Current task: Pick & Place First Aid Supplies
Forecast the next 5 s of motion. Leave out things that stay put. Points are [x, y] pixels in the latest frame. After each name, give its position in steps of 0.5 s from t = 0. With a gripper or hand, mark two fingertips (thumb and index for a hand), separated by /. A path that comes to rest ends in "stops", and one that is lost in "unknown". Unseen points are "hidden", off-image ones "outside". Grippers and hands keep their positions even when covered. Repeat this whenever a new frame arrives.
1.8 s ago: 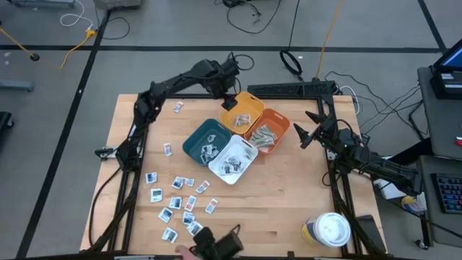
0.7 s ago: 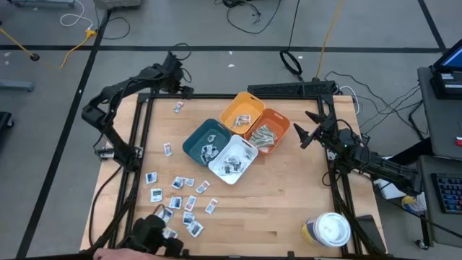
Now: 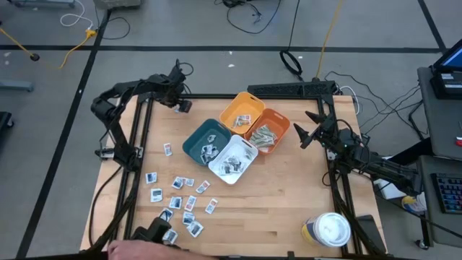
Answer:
small red-and-white packet: [178, 107] [178, 107] hidden hidden [201, 120] [219, 117] [235, 120] stops
human hand: [172, 251]/[137, 242] [175, 251]/[139, 241] [170, 250]/[135, 246] outside outside outside outside [220, 259]/[213, 256] outside outside outside
robot's left gripper: [173, 106]/[183, 110] [174, 107]/[179, 110] [179, 107]/[179, 107] [176, 103]/[176, 103] [193, 112]/[193, 112] [211, 116]/[211, 116] [234, 114]/[234, 114] [235, 119]/[237, 122] [227, 103]/[237, 111] [208, 106]/[220, 111] [177, 126]/[190, 128]

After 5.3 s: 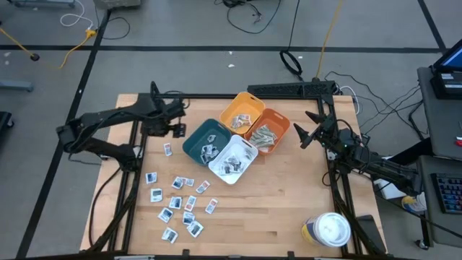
small red-and-white packet: [167, 149] [167, 149] [167, 149] [167, 149] hidden hidden hidden [238, 113] [238, 119] [238, 120] hidden
robot's left gripper: [161, 136]/[175, 137] [155, 146]/[169, 147] [159, 149]/[172, 151] [163, 152]/[169, 153] [164, 151]/[164, 151] [166, 144]/[166, 144] [201, 128]/[201, 128] [231, 114]/[231, 114] [234, 118]/[234, 118] [234, 113]/[241, 118] [230, 113]/[237, 124]

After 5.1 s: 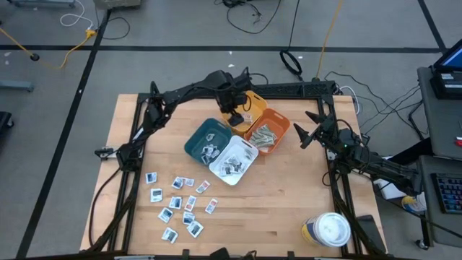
small red-and-white packet: [203, 187] [203, 187] [203, 187] [203, 187] [203, 187] hidden hidden hidden [193, 174] hidden hidden
robot's left gripper: [228, 113]/[235, 124] [223, 126]/[225, 140] [205, 154]/[201, 170] [189, 171]/[187, 187] [200, 180]/[203, 196] [202, 182]/[205, 197] [203, 187]/[204, 194] [202, 184]/[202, 184] [187, 163]/[187, 163] [196, 141]/[196, 141] [227, 113]/[227, 113]

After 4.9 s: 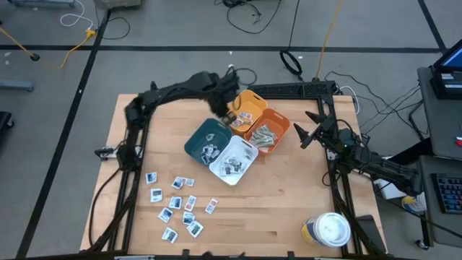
human hand: outside [222, 259]/[210, 251] [224, 259]/[210, 251] [213, 258]/[199, 254] outside outside outside outside outside outside outside
robot's left gripper: [224, 116]/[224, 116] [239, 114]/[239, 114] [239, 114]/[240, 116] [234, 104]/[242, 114] [227, 107]/[237, 116] [216, 142]/[226, 153] [195, 175]/[205, 186] [187, 190]/[197, 201] [183, 197]/[193, 208] [186, 194]/[195, 204] [192, 200]/[192, 201]

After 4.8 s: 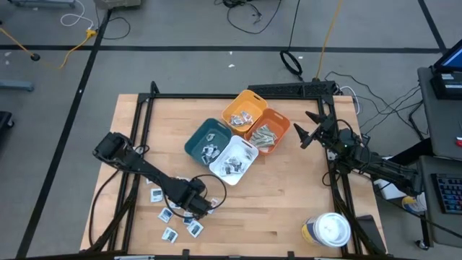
robot's left gripper: [191, 199]/[194, 203] [191, 195]/[191, 195] [182, 173]/[182, 173] [195, 146]/[195, 146] [223, 119]/[223, 119] [237, 114]/[237, 114] [237, 112]/[240, 115] [232, 106]/[241, 118] [227, 118]/[231, 132] [211, 147]/[209, 164] [190, 165]/[185, 183]

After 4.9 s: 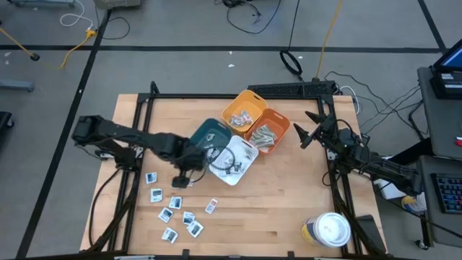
small red-and-white packet: [187, 181] hidden hidden hidden hidden hidden [188, 165] [210, 144] [239, 118] stops
robot's left gripper: [193, 162]/[189, 180] [191, 170]/[186, 188] [192, 175]/[188, 192] [190, 180]/[189, 187] [185, 181]/[185, 181] [181, 172]/[181, 172] [180, 167]/[180, 167] [212, 138]/[212, 138] [237, 113]/[237, 113] [239, 114]/[239, 114] [247, 116]/[249, 119]

